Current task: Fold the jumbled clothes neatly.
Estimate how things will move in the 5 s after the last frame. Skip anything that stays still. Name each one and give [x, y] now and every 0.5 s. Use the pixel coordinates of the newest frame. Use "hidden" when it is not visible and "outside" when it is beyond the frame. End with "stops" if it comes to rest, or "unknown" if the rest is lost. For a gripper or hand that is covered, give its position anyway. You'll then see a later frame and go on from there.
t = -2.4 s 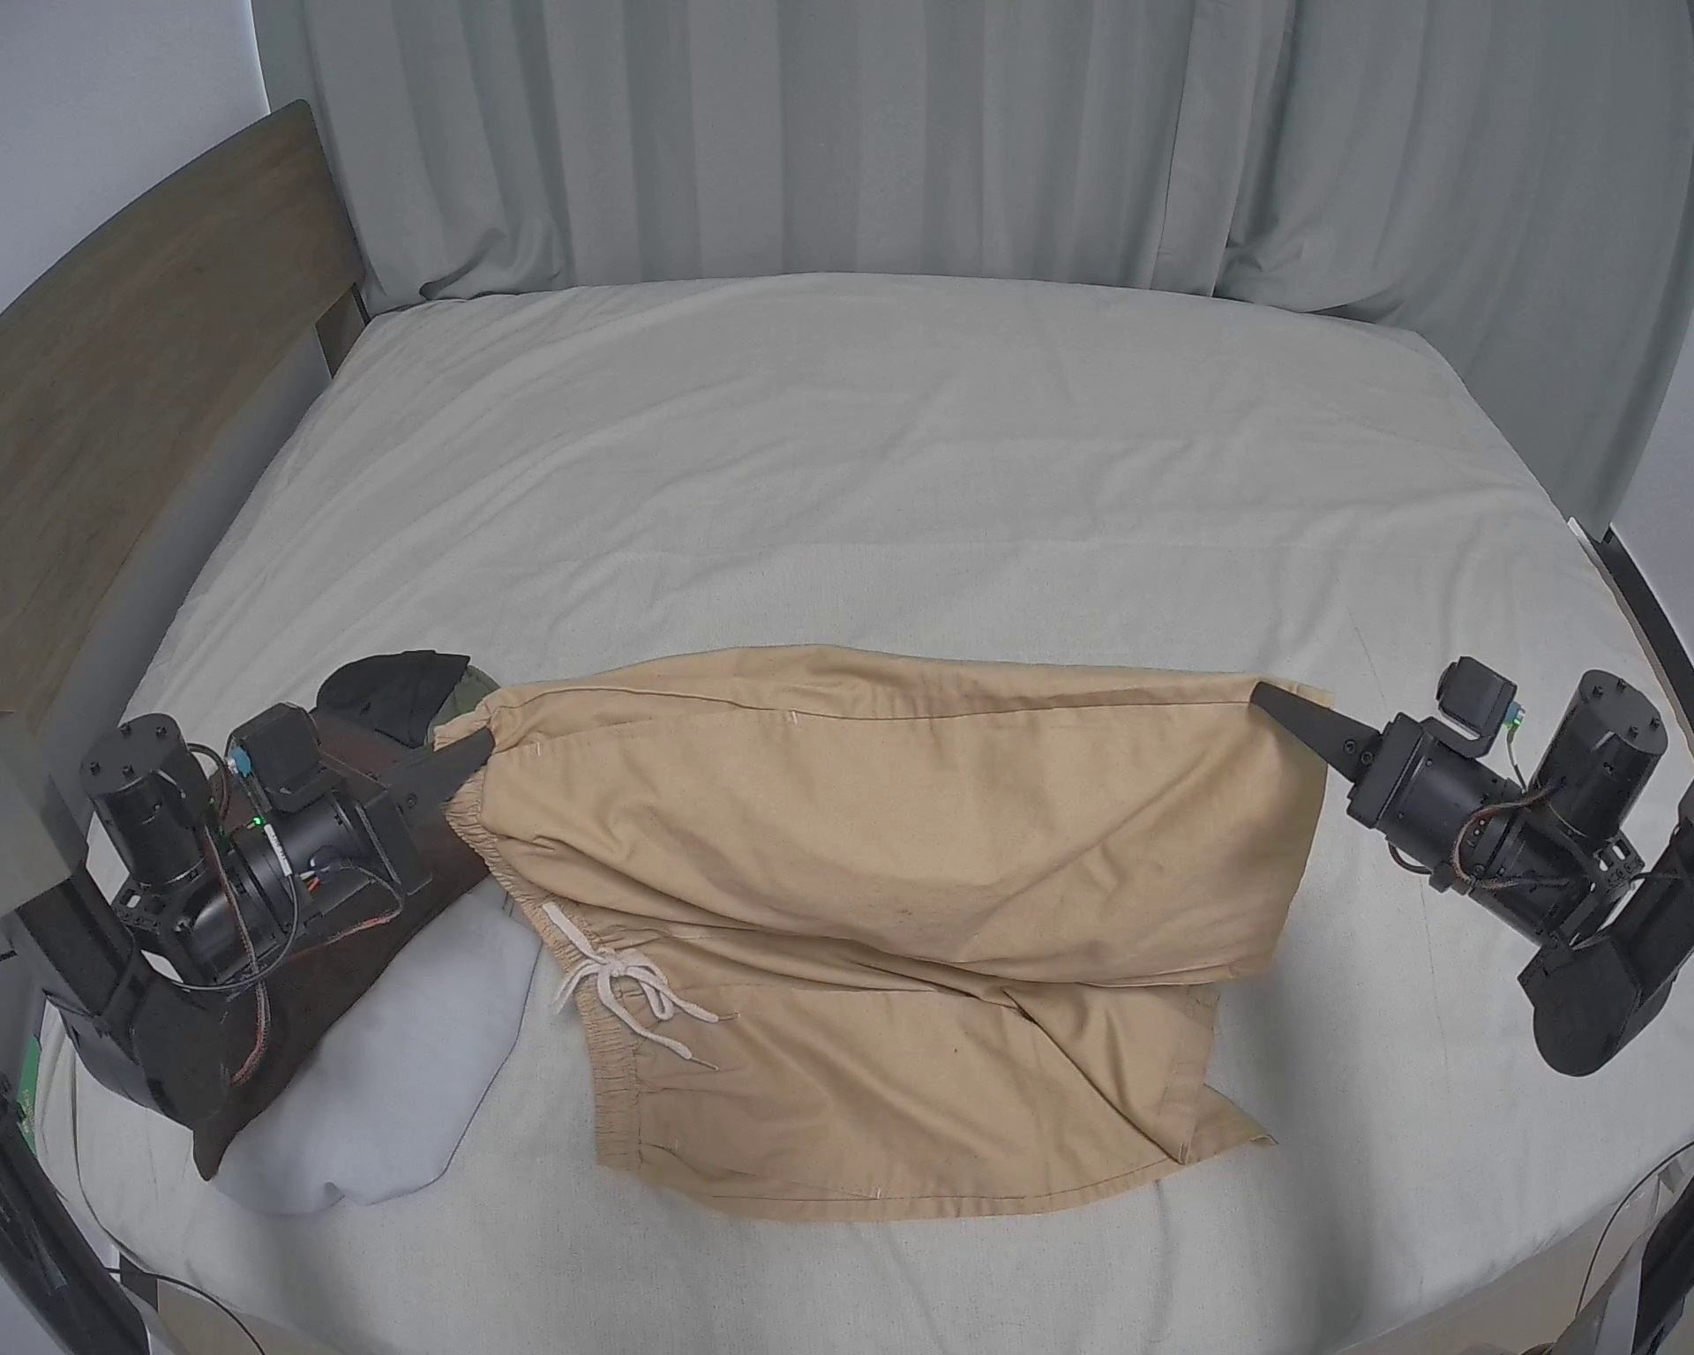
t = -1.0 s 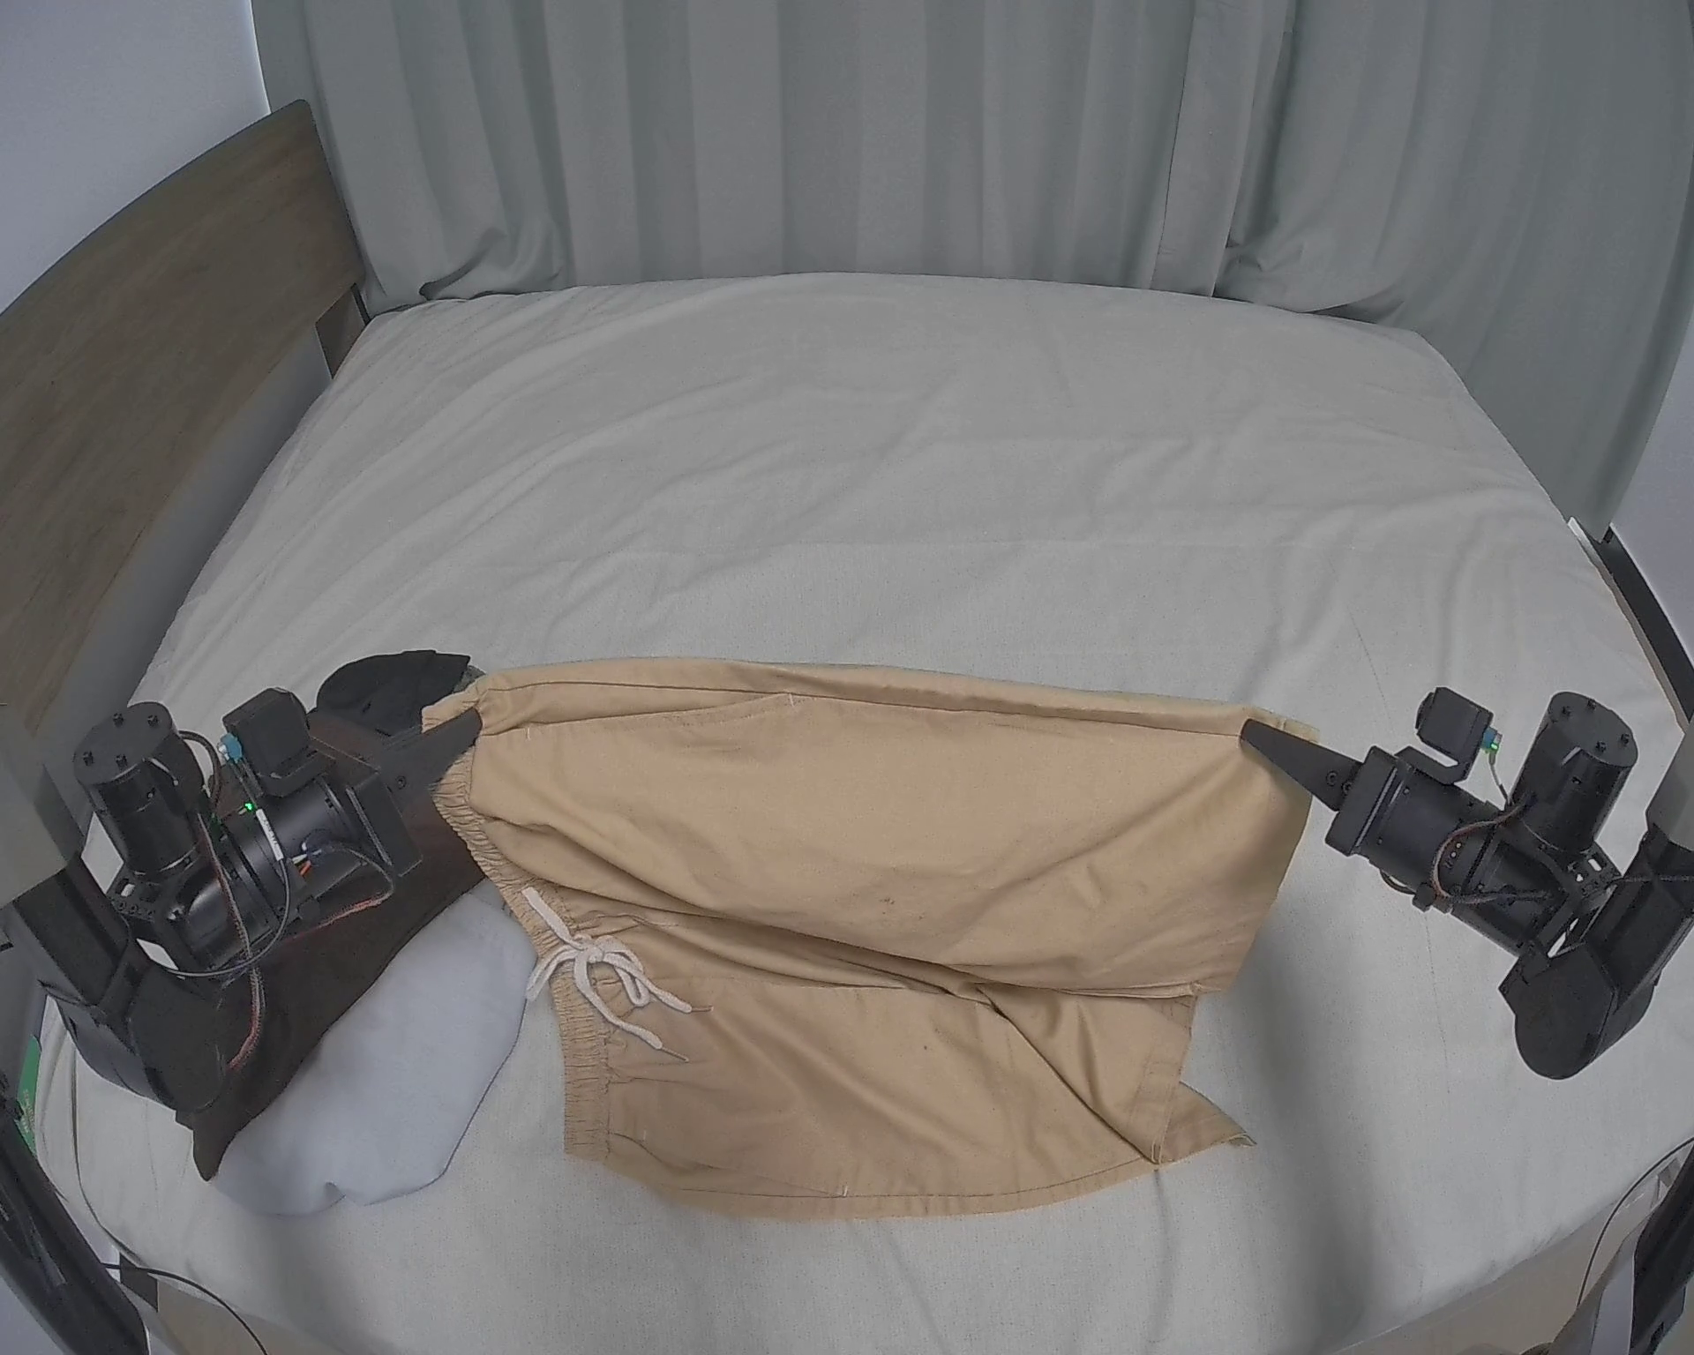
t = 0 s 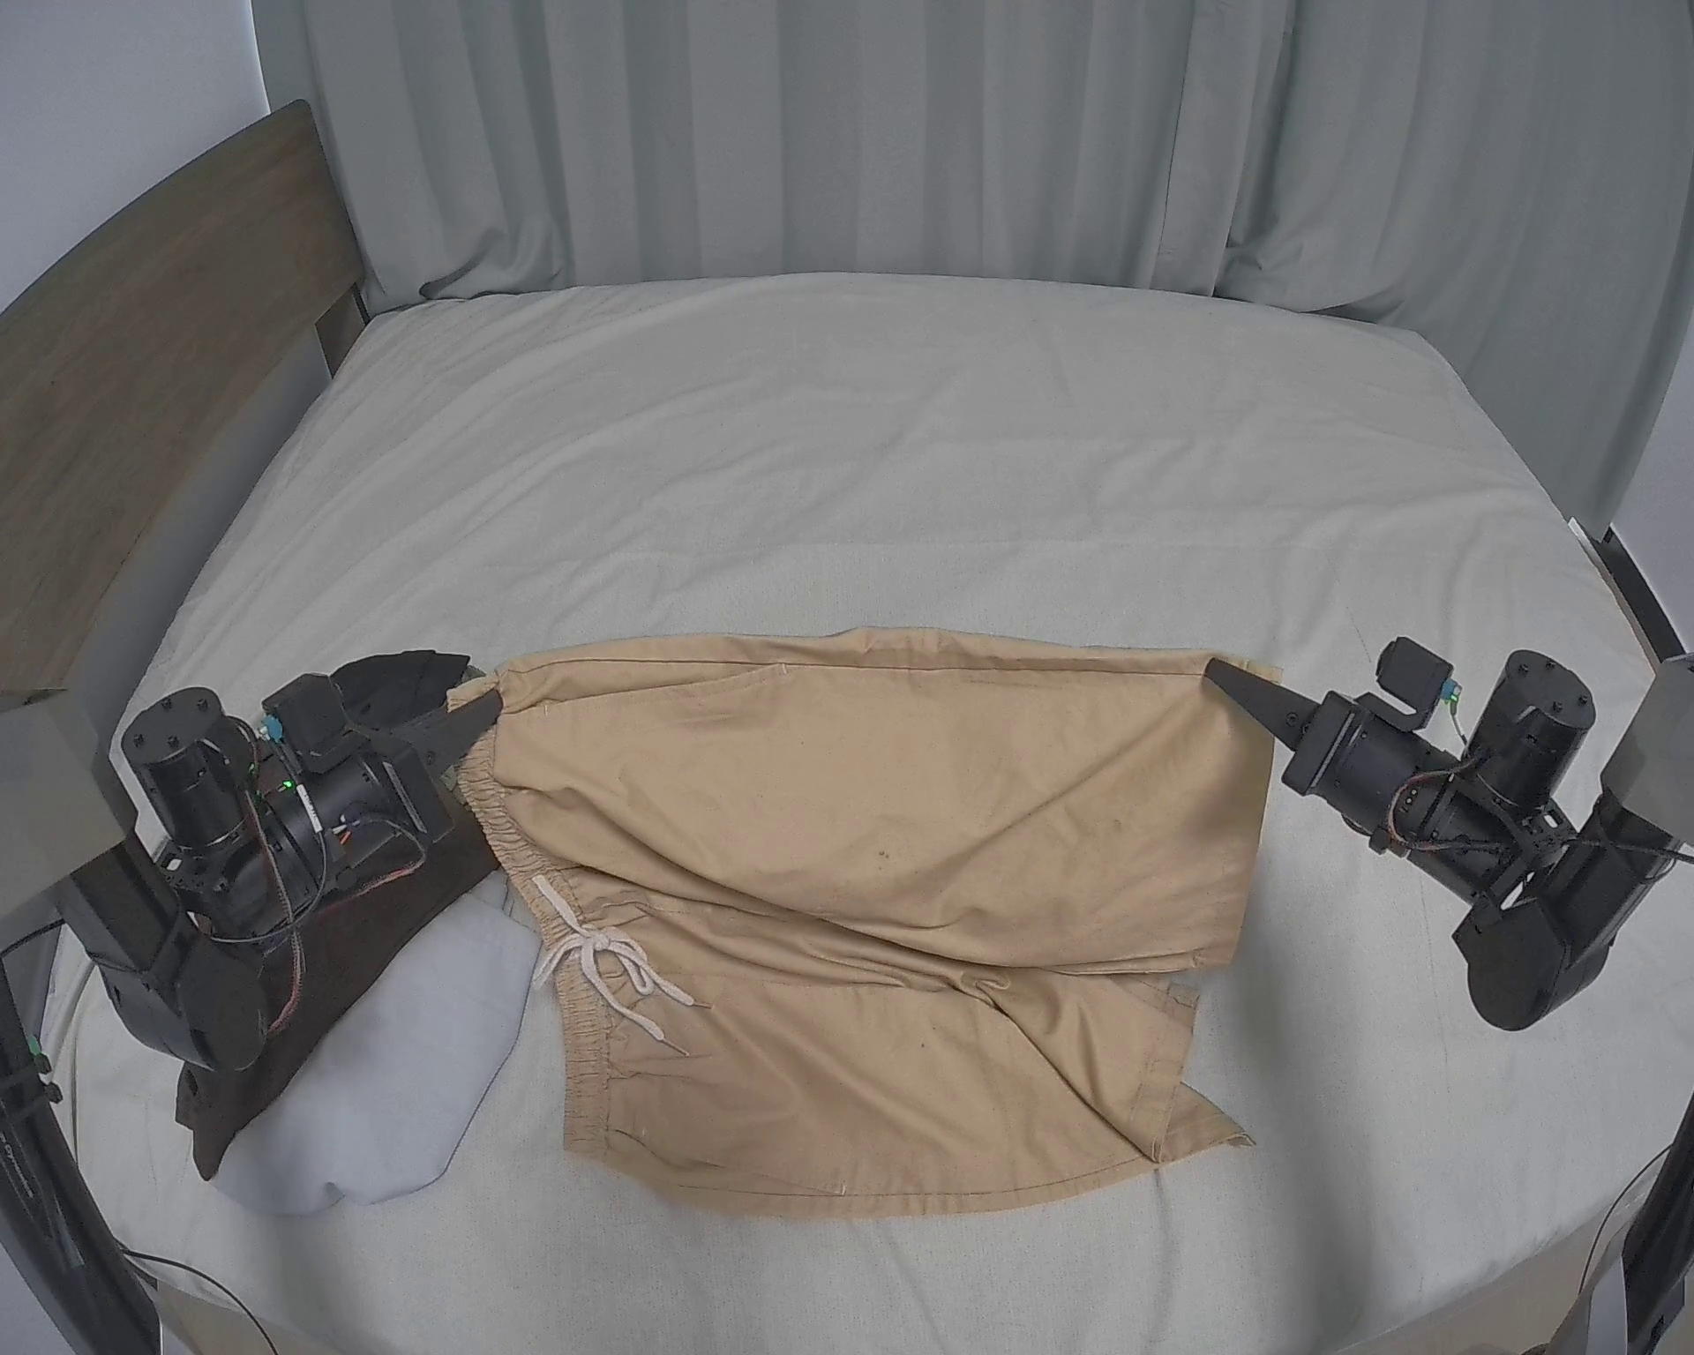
tan drawstring shorts: [873, 902] [874, 895] [879, 892] [876, 892] [873, 898] [873, 900] [867, 921] [863, 937] stops
robot's left gripper: [466, 721] [489, 712] [503, 708] [518, 693] [528, 705] [533, 705] [537, 707] [528, 724] [475, 739] [349, 833] [371, 861]
robot's right gripper: [1245, 682] [1212, 653] [1191, 613] [1170, 613] [1163, 629] [1153, 627] [1151, 624] [1129, 678] [1138, 724] [1234, 791] [1235, 851]

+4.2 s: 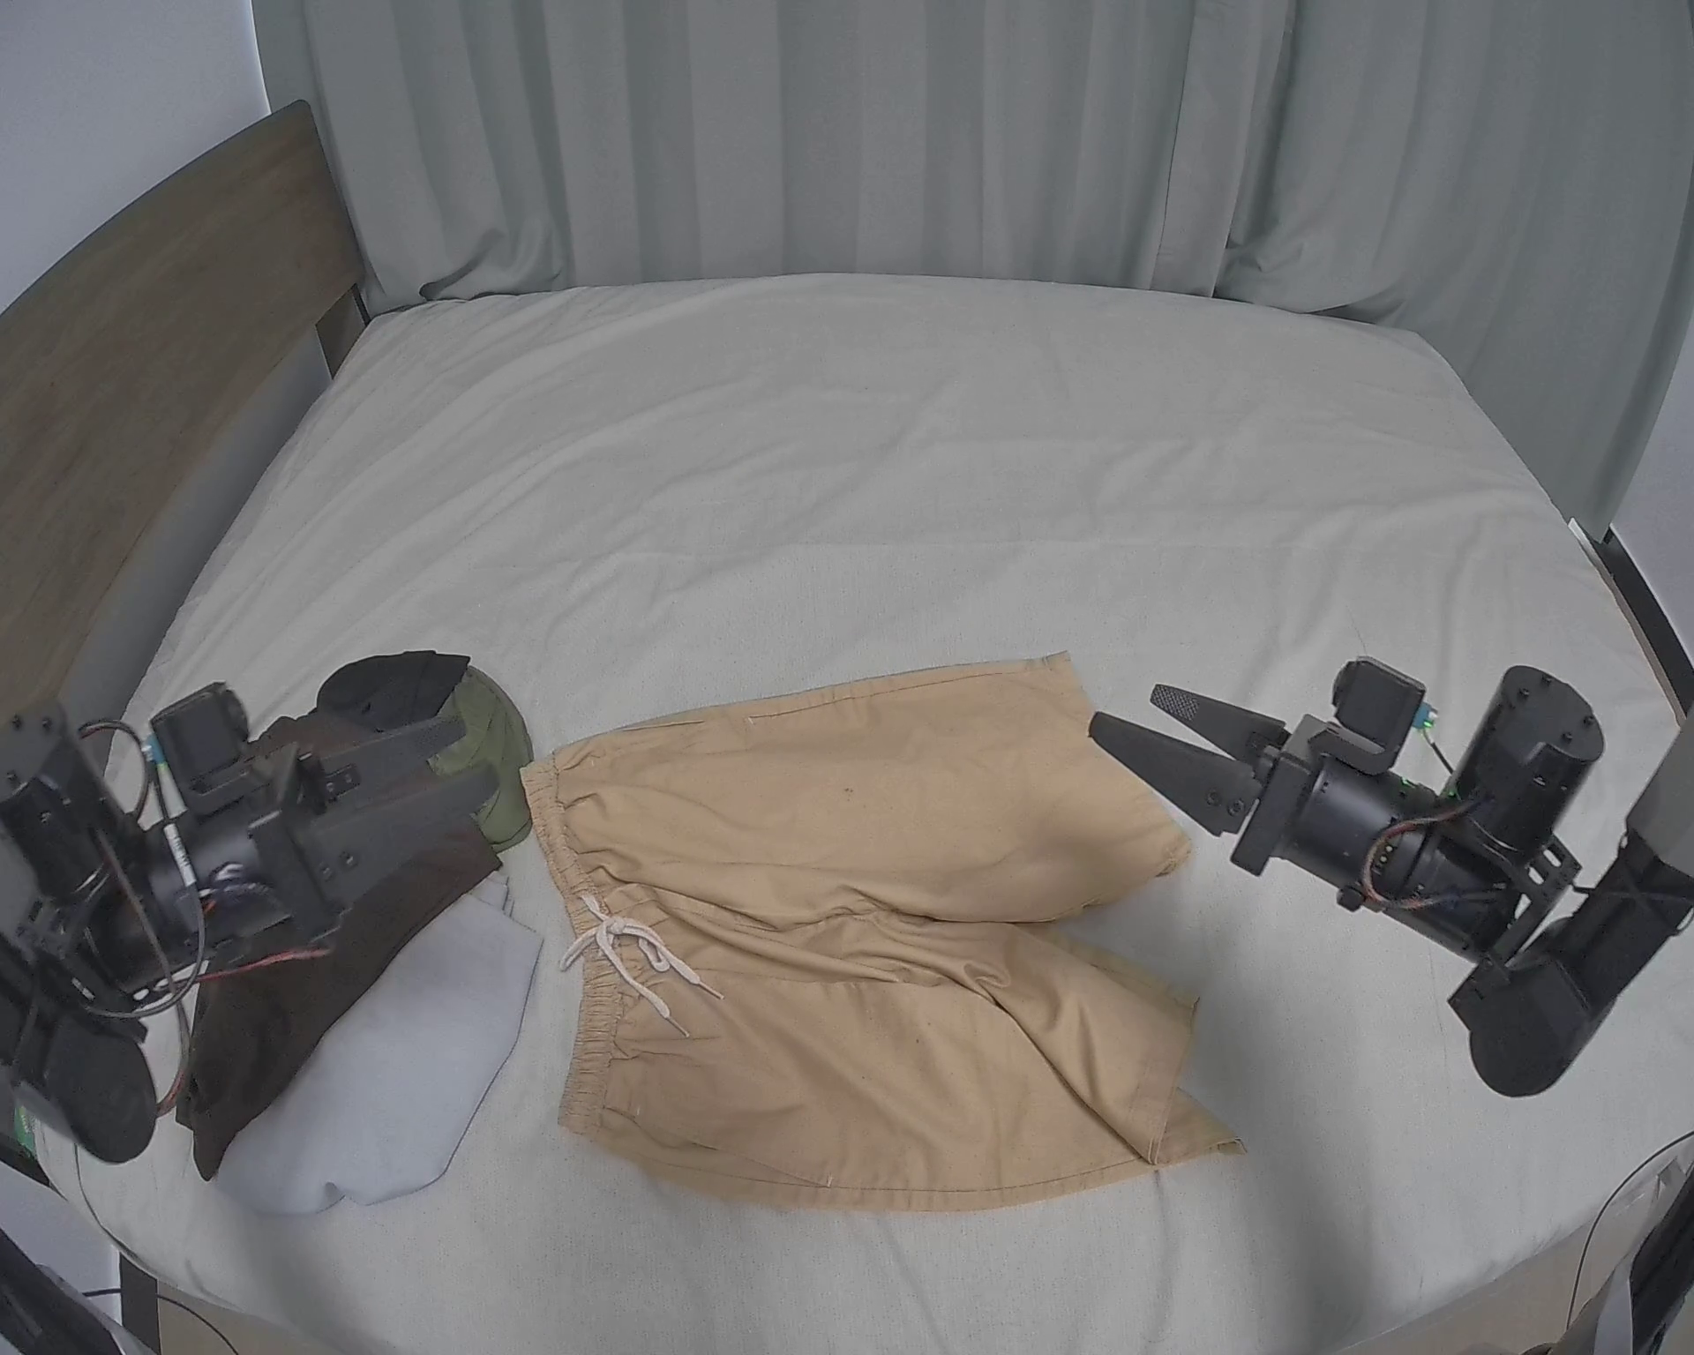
robot's left gripper: [426, 771] [352, 853] [383, 851] [414, 888] [447, 942] [457, 955] stops
robot's right gripper: [1172, 722] [1243, 829] [1235, 855] [1223, 874] [1209, 943] [1214, 976] [1214, 1002] [1204, 1002] [1195, 1008] stops

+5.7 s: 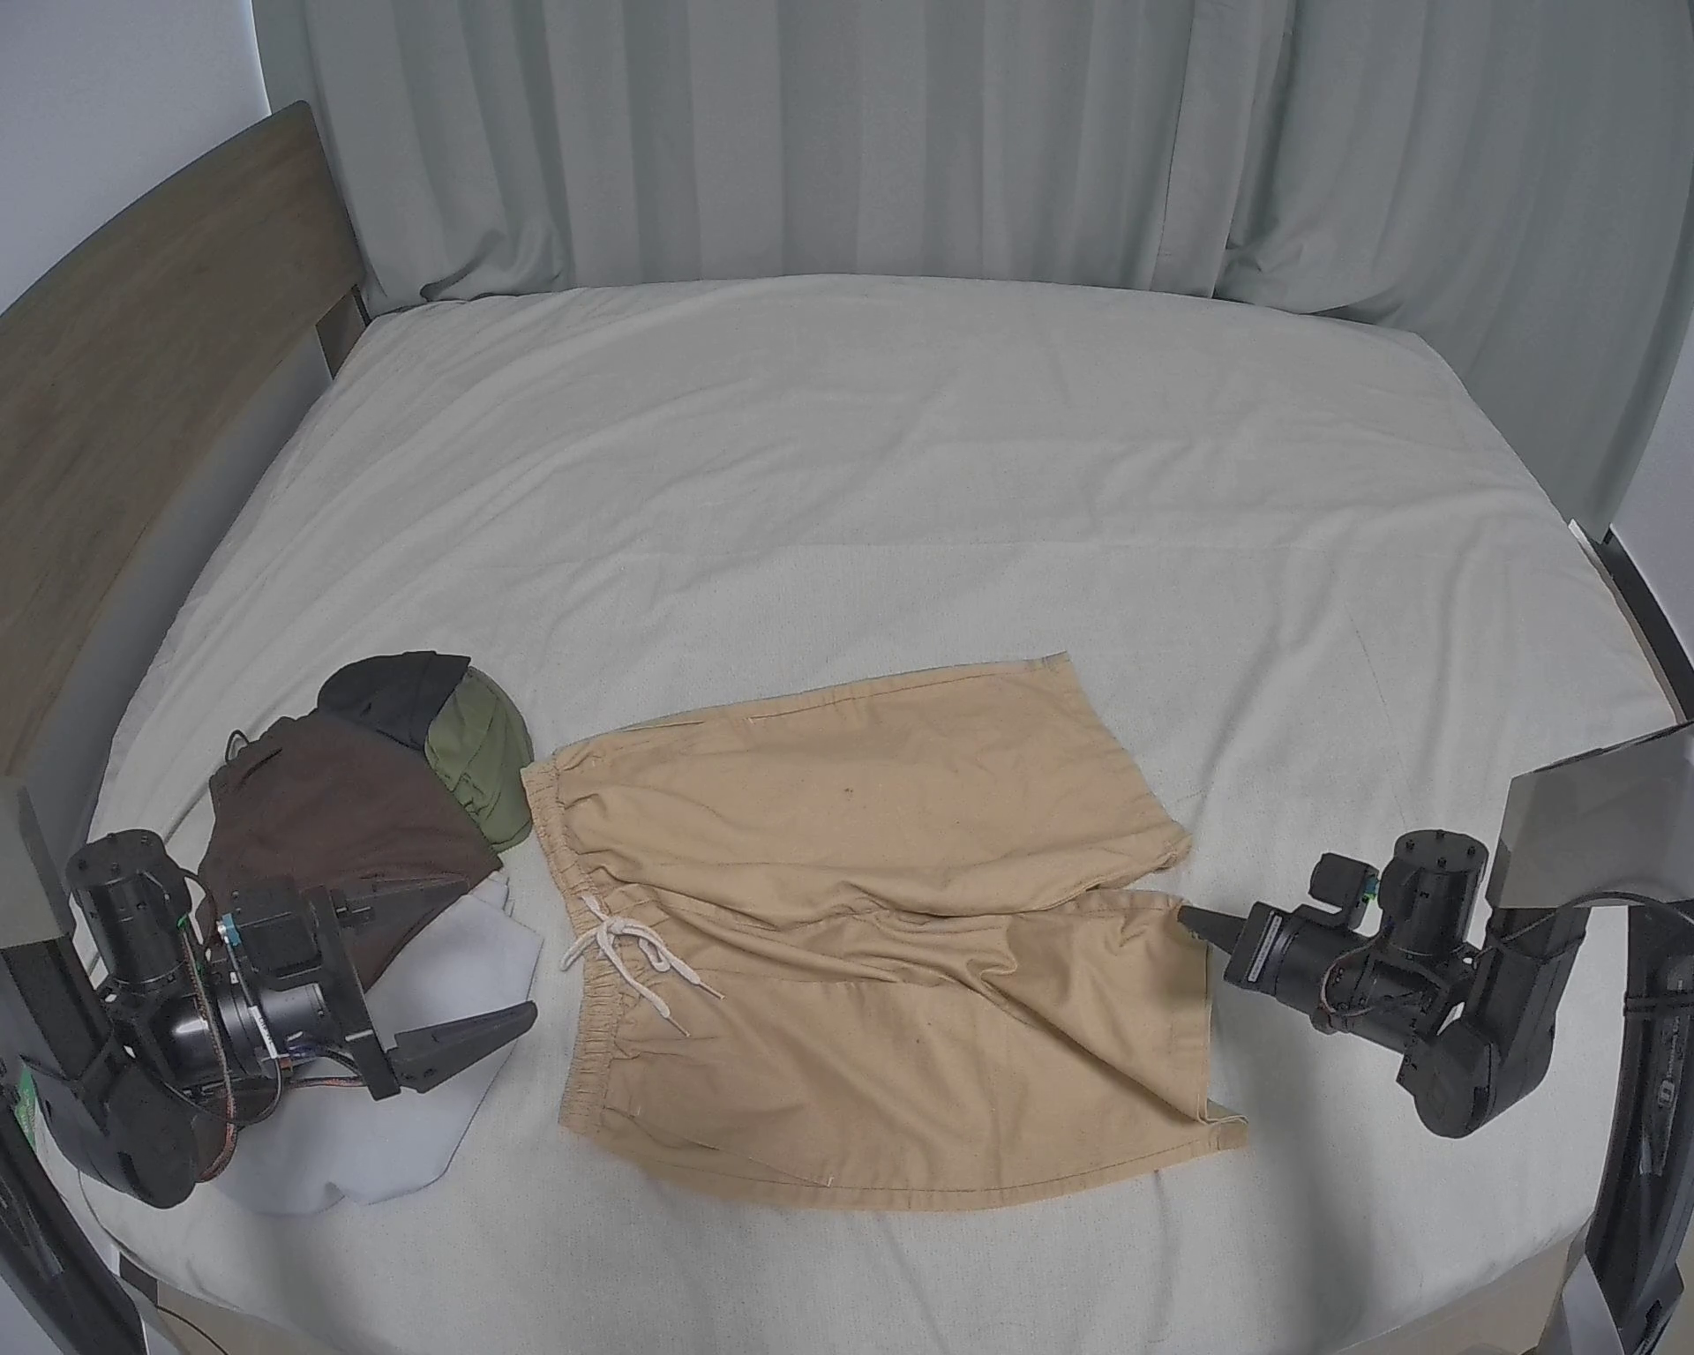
robot's left gripper: [457, 958] [459, 959] [461, 963] [462, 965] [462, 965] [463, 970] [471, 994] [494, 1031] [510, 1067] [520, 1094] [531, 1111]
robot's right gripper: [1209, 920] [1225, 875] [1217, 879] [1215, 869] [1215, 861] [1186, 858] [1156, 891] [1149, 906] stops

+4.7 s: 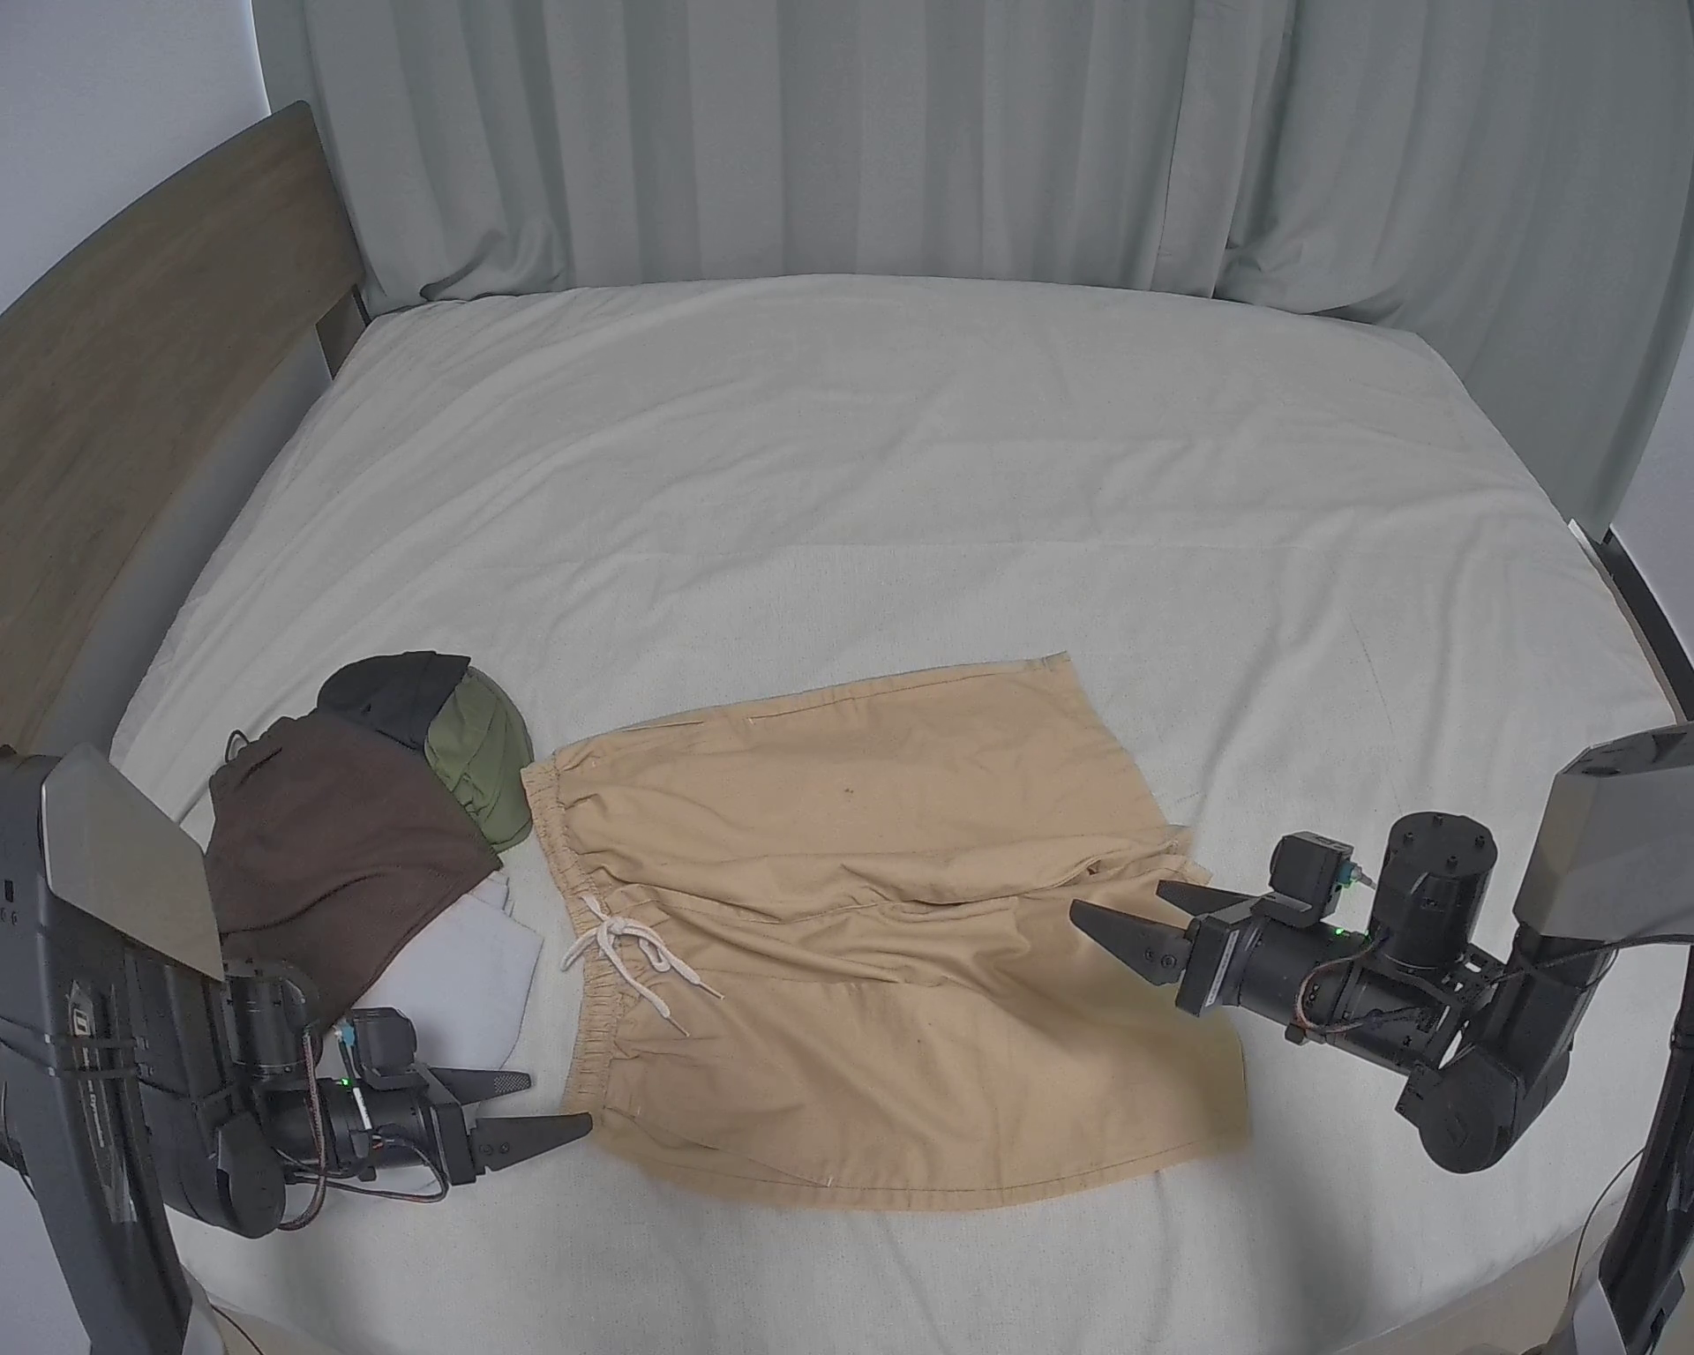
robot's left gripper: [525, 1107] [542, 1104] [570, 1120] [584, 1115] [584, 1118] [584, 1119] [584, 1120] [584, 1121] [584, 1121] [585, 1122] [578, 1135]
robot's right gripper: [1152, 904] [1151, 904] [1151, 903] [1151, 903] [1154, 933] [1175, 1031] [1208, 1077] [1234, 1124] stops

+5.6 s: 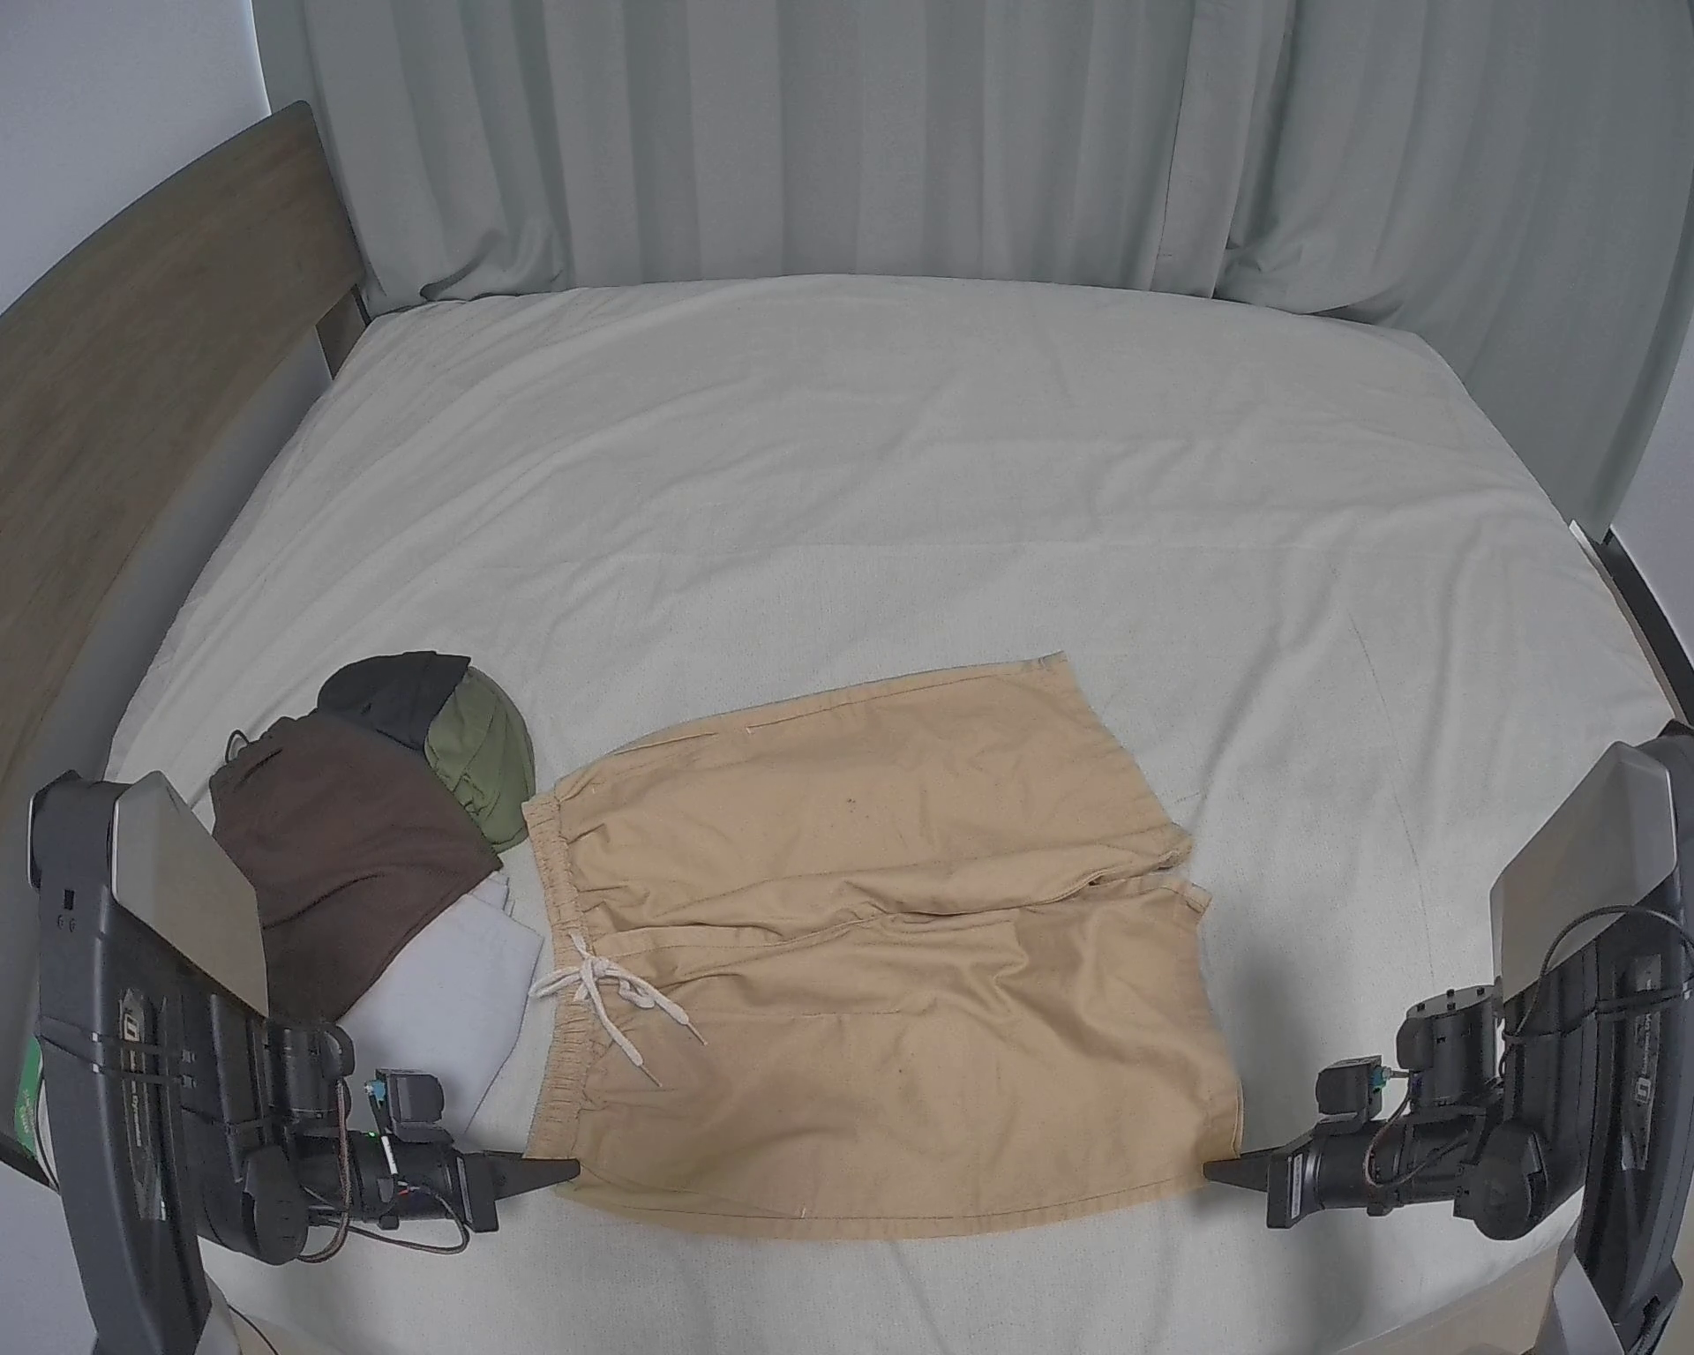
tan drawstring shorts: [879, 958] [879, 969] [879, 982] [873, 974] [868, 965] [865, 955] [864, 946] [863, 937] [863, 921] [865, 908] [865, 899]
robot's left gripper: [544, 1173] [543, 1185] [543, 1220] [546, 1220] [553, 1158] [554, 1120] [552, 1096] [548, 1076] [543, 1049] [539, 1028] [531, 1010]
robot's right gripper: [1236, 1165] [1240, 1193] [1243, 1204] [1238, 1155] [1229, 1106] [1229, 1077] [1229, 1051] [1230, 1021] [1230, 977] [1237, 928] [1238, 909]

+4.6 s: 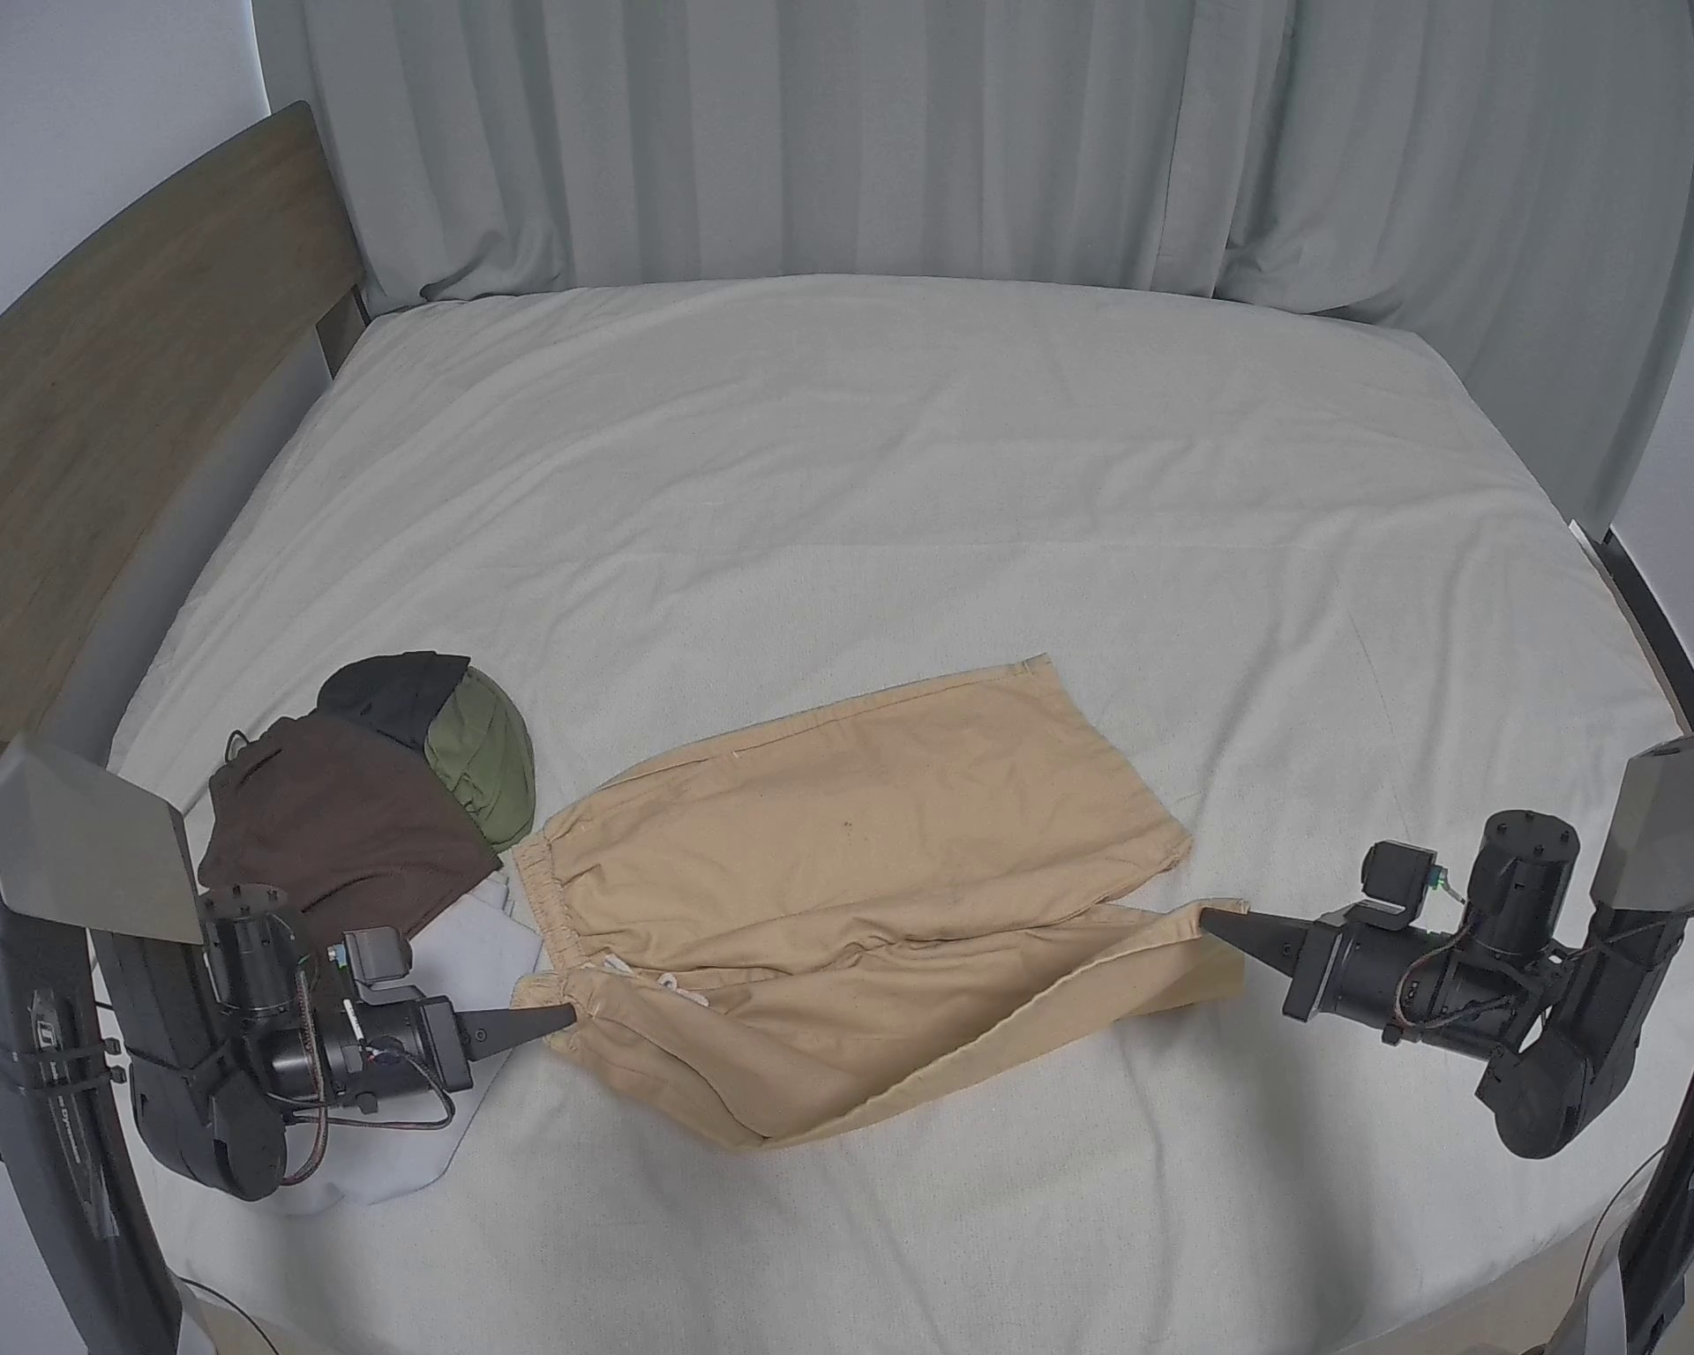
tan drawstring shorts: [865, 905] [865, 897] [865, 889] [868, 881] [876, 863] [884, 847] [886, 835] [882, 826] stops
robot's left gripper: [537, 1024] [530, 1009] [523, 1001] [517, 996] [507, 979] [499, 950] [493, 921] [493, 891] [503, 876] [512, 872] [517, 876]
robot's right gripper: [1238, 922] [1240, 902] [1231, 867] [1216, 822] [1203, 750] [1179, 691] [1157, 665] [1129, 644] [1110, 634] [1094, 627] [1088, 642]

